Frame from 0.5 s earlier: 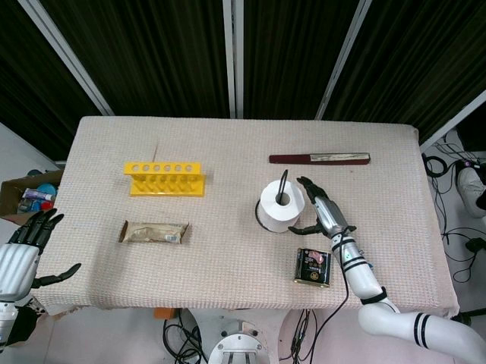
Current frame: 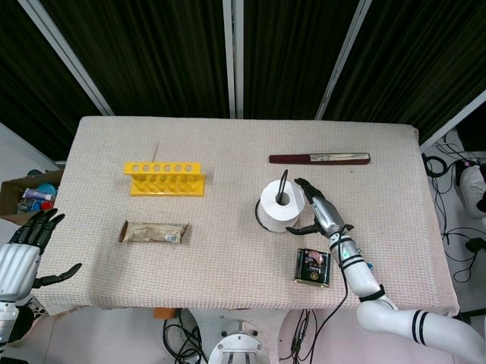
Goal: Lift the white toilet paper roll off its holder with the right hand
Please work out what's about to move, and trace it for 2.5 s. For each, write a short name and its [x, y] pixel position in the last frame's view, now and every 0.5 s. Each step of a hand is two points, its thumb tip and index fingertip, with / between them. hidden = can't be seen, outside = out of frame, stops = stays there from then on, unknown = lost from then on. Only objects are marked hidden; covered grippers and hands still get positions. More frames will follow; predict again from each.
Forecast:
white toilet paper roll: [280, 206] [280, 206] [279, 202] [283, 183] [305, 171] [344, 191]
right robot hand: [286, 228]/[295, 180] [281, 223]/[290, 182] [280, 218]/[288, 178] [285, 207]/[297, 159] [308, 202]/[328, 146] [341, 213]/[358, 170]

